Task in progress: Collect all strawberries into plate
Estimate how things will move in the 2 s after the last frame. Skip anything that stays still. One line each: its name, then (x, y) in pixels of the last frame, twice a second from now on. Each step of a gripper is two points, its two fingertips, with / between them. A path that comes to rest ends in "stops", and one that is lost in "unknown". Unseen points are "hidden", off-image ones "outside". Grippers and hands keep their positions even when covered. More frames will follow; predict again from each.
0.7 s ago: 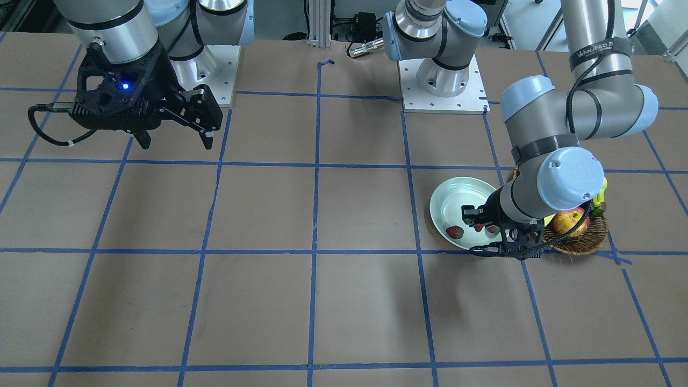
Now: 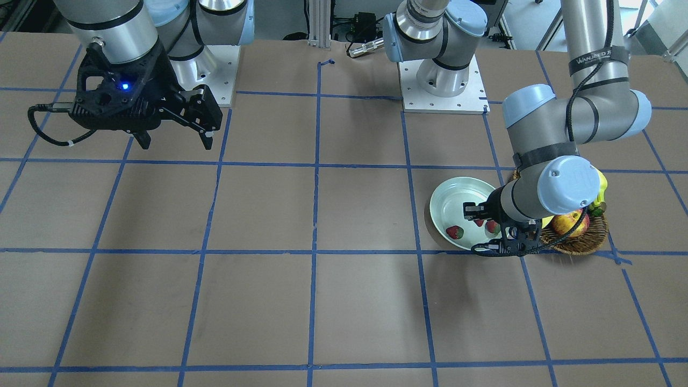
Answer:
robot's left gripper: (493, 217)/(468, 217) (522, 222)/(479, 224) (538, 195)/(490, 201) (539, 168)/(488, 171) (522, 154)/(469, 153)

